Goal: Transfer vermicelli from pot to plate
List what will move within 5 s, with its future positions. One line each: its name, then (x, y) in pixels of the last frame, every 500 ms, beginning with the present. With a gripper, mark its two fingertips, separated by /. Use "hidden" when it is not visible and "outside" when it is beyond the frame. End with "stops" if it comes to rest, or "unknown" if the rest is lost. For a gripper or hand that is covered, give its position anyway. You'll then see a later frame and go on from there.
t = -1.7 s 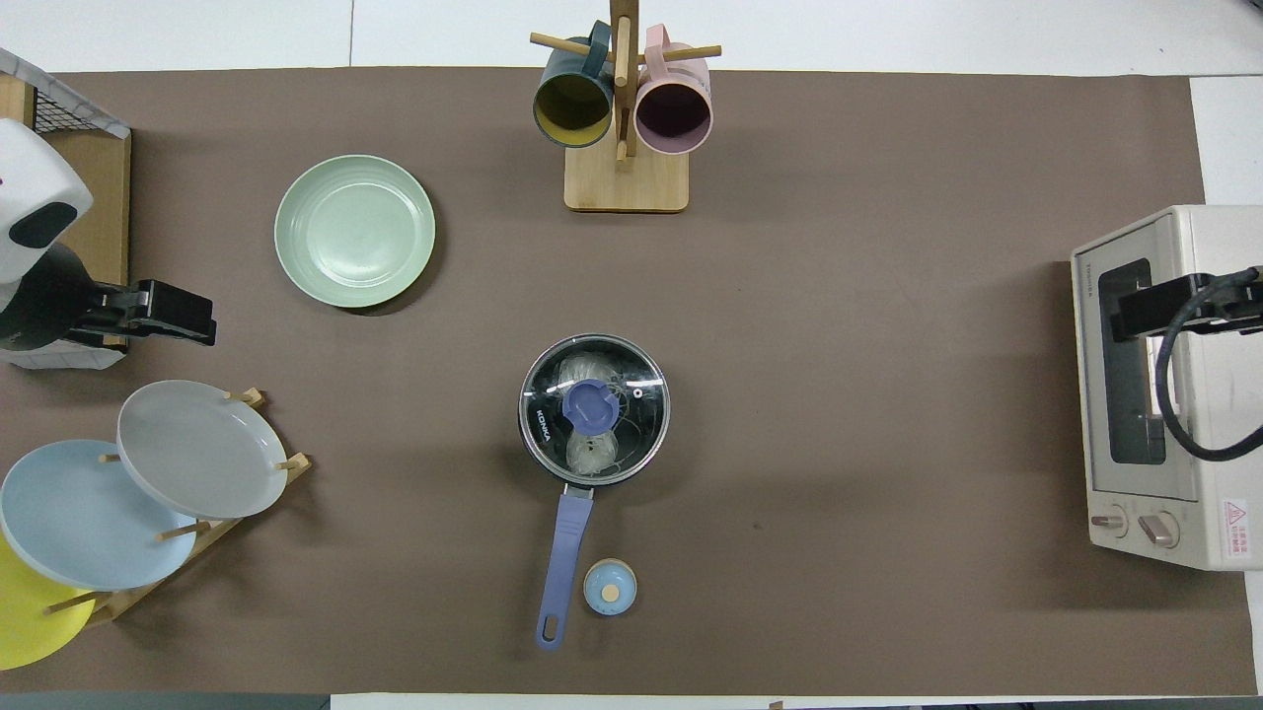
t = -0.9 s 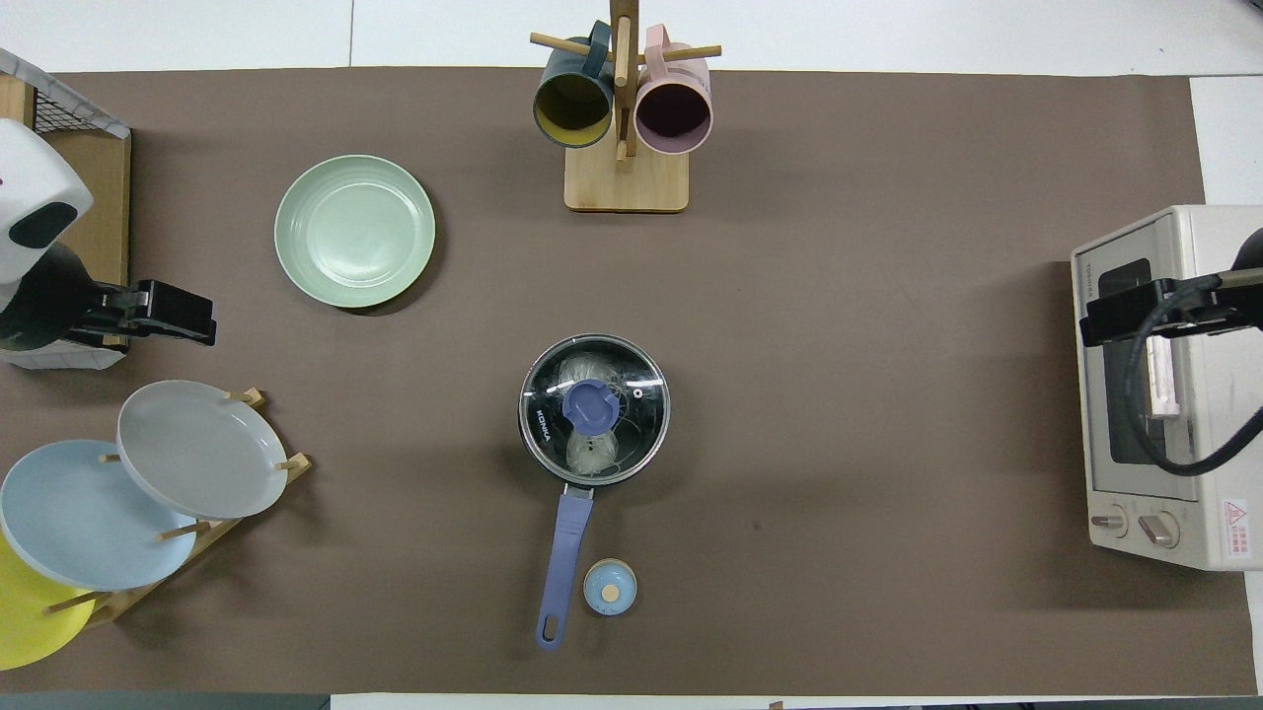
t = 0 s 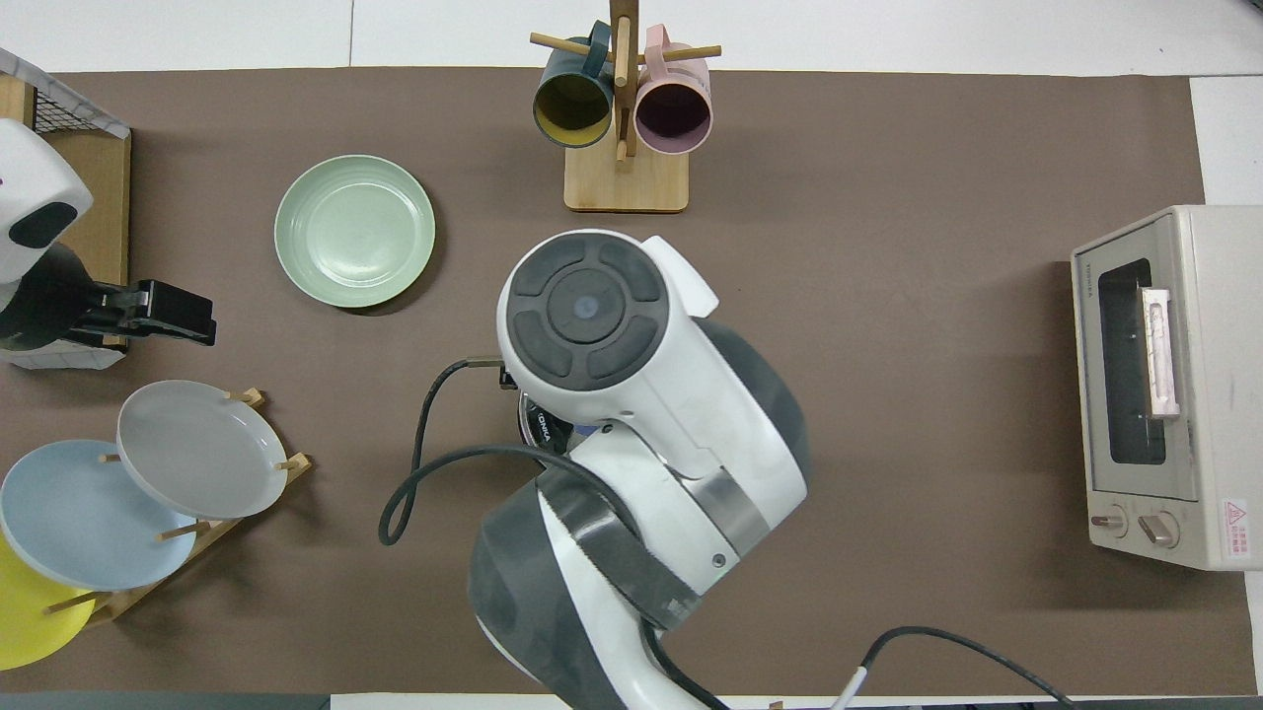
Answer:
glass lid with blue knob: (594, 408) hidden (594, 408) (594, 408) (594, 406) hidden hidden (898, 308) (910, 330) (910, 341) (910, 341)
robot's left gripper: (202, 329)/(97, 332) (202, 329)/(97, 332) (202, 329)/(97, 332) (202, 329)/(97, 332) (202, 329)/(97, 332) (202, 329)/(97, 332) (202, 329)/(97, 332) (202, 329)/(97, 332) (217, 327)/(111, 327) (448, 374)/(349, 372) (607, 448)/(527, 445)
robot's right gripper: (641, 383)/(548, 380) (626, 388)/(541, 389) (621, 406)/(544, 410) (618, 409)/(559, 412) (615, 409)/(561, 412) (651, 371)/(594, 379) (863, 287)/(808, 305) (923, 297)/(874, 315) (942, 314)/(895, 331) (948, 328)/(899, 344) (976, 308)/(905, 330)

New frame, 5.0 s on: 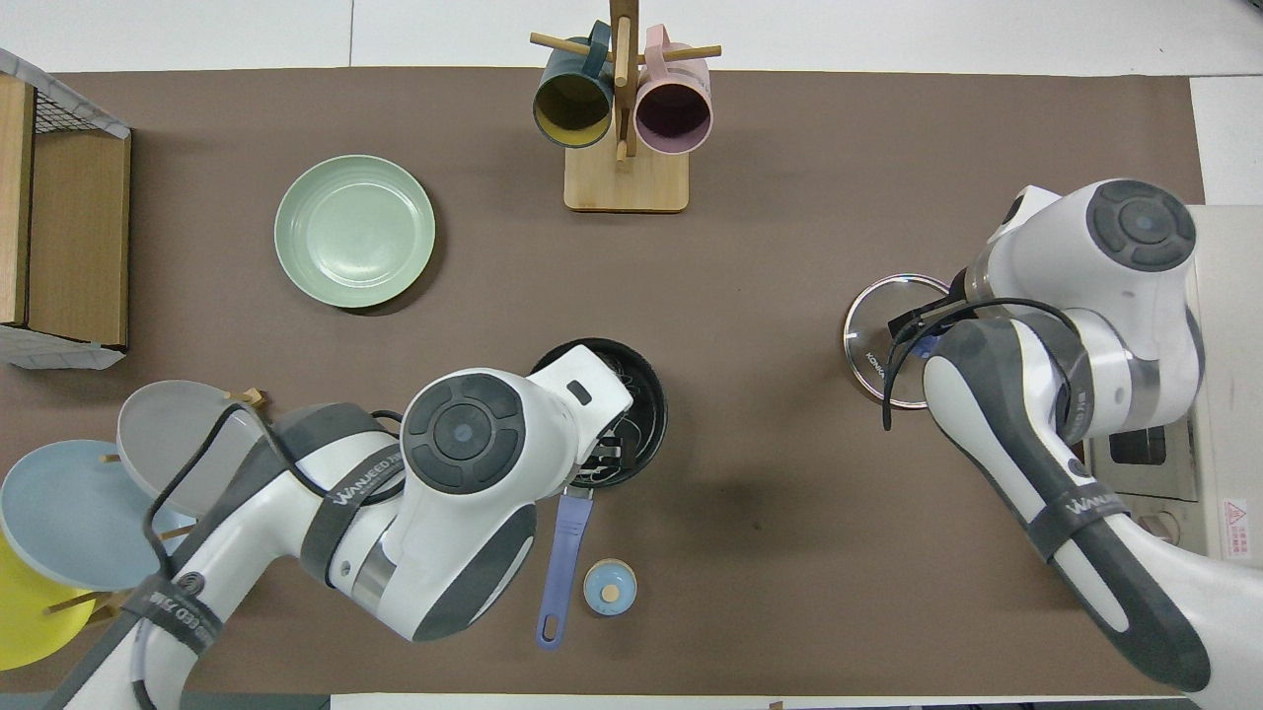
white vermicelli bundle: (592, 412) hidden hidden hidden (551, 389) (427, 312) (338, 243) (365, 241) stops
robot's left gripper: (611, 449)/(532, 446) (627, 435)/(554, 439) (635, 437)/(567, 441) (613, 432)/(592, 433) (596, 410)/(584, 411) (410, 306)/(396, 308) (326, 251)/(315, 252) (362, 259)/(352, 258) (359, 254)/(334, 249) (265, 249)/(180, 243) (194, 330)/(91, 332)
robot's right gripper: (980, 306)/(907, 329) (1117, 313)/(1020, 337) (1165, 344)/(1061, 361) (1176, 325)/(1070, 339) (1186, 326)/(1079, 339) (1207, 326)/(1100, 336) (1215, 327)/(1107, 336) (1214, 324)/(1105, 334) (1234, 317)/(1121, 328) stops

